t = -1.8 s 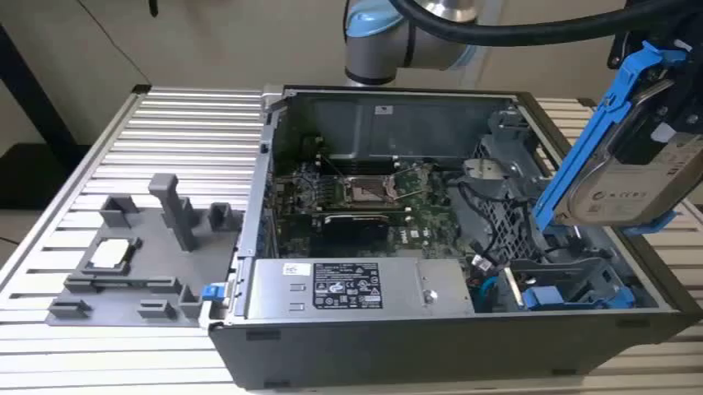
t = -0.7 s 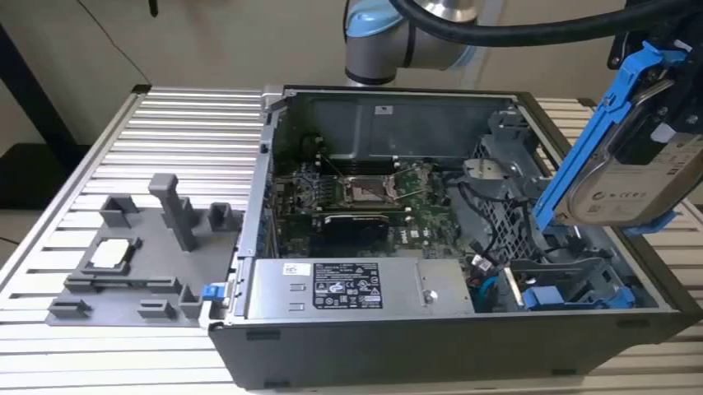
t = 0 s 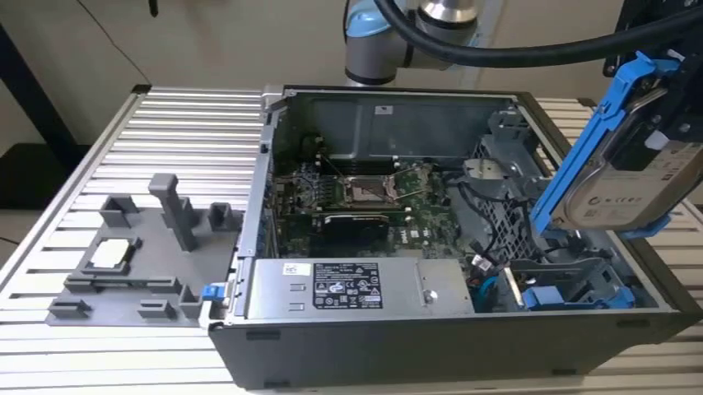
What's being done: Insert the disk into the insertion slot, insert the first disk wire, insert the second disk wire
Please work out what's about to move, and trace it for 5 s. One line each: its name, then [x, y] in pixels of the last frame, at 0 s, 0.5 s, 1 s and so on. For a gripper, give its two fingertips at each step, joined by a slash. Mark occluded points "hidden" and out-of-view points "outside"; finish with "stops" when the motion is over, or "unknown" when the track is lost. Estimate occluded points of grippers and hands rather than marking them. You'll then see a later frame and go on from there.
hard disk in blue caddy: [636, 158] [632, 163] [628, 169] [624, 175] [619, 181] [616, 186] [612, 192] [607, 197] [605, 202] [602, 207] [598, 214]
gripper: [609, 142]/[627, 162] [605, 148]/[623, 167] [602, 152]/[619, 172] [598, 158]/[614, 177] [594, 164]/[610, 183] [593, 169]/[609, 189] [589, 175]/[605, 195] [586, 181]/[600, 200] [583, 185]/[597, 205] [581, 189]/[595, 209] [581, 196]/[595, 216]

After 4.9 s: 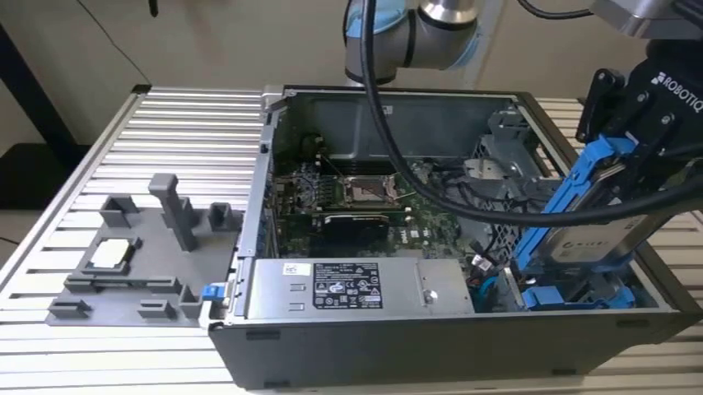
hard disk in blue caddy: [599, 213] [596, 221] [595, 225] [595, 227] [594, 229] [591, 232] [587, 235] [583, 240] [579, 244] [575, 249] [571, 253]
gripper: [581, 194]/[595, 214] [580, 204]/[594, 224] [579, 211]/[593, 232] [580, 212]/[593, 232] [579, 212]/[592, 233] [579, 214]/[592, 235] [575, 219]/[588, 239] [571, 224]/[583, 244] [566, 229]/[578, 249] [562, 234]/[573, 254] [558, 239]/[568, 259]

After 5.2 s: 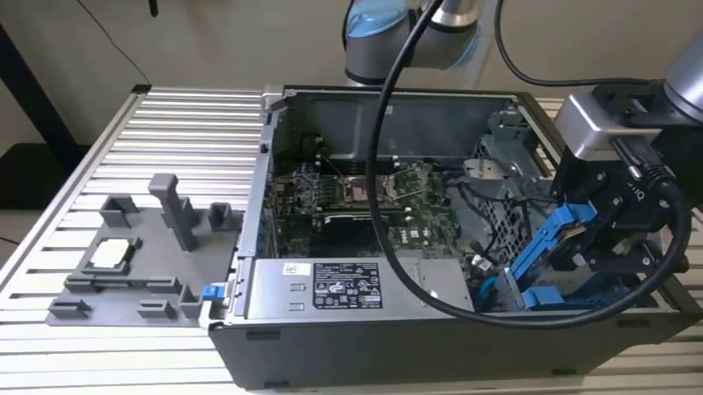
hard disk in blue caddy: [570, 255] [567, 260] [563, 265] [560, 270] [556, 276] stops
gripper: [556, 241]/[566, 261] [555, 242]/[566, 262] [555, 242]/[566, 263] [554, 239]/[568, 266] [560, 230]/[575, 257] [568, 221]/[583, 249] [580, 219]/[596, 246] [587, 213]/[603, 240] [588, 211]/[604, 239] [596, 208]/[614, 235] [595, 206]/[614, 232]

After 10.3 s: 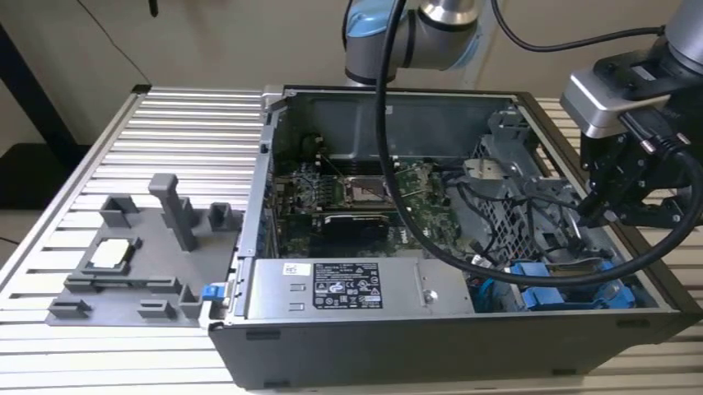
gripper: [591, 211]/[597, 218] [591, 211]/[597, 219] [591, 213]/[596, 221] [591, 215]/[597, 222] [593, 217]/[598, 225] [596, 221]/[601, 229] [600, 227]/[605, 235] [600, 232]/[605, 240] [598, 236]/[604, 244] [597, 240]/[602, 248] [595, 244]/[600, 252]

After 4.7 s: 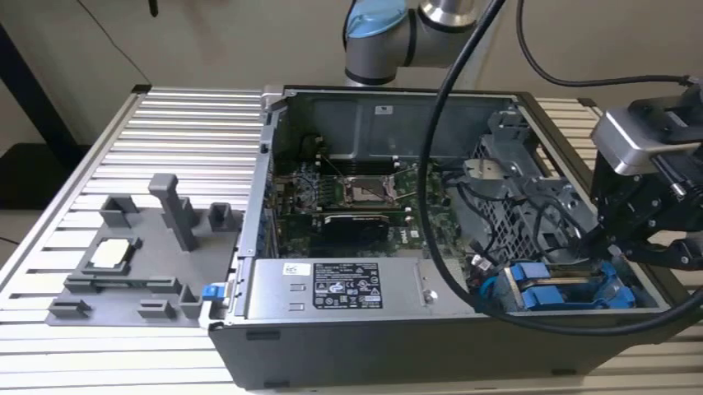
gripper: [596, 242]/[601, 250] [594, 245]/[599, 253] [592, 248]/[597, 256] [591, 250]/[596, 258] stops

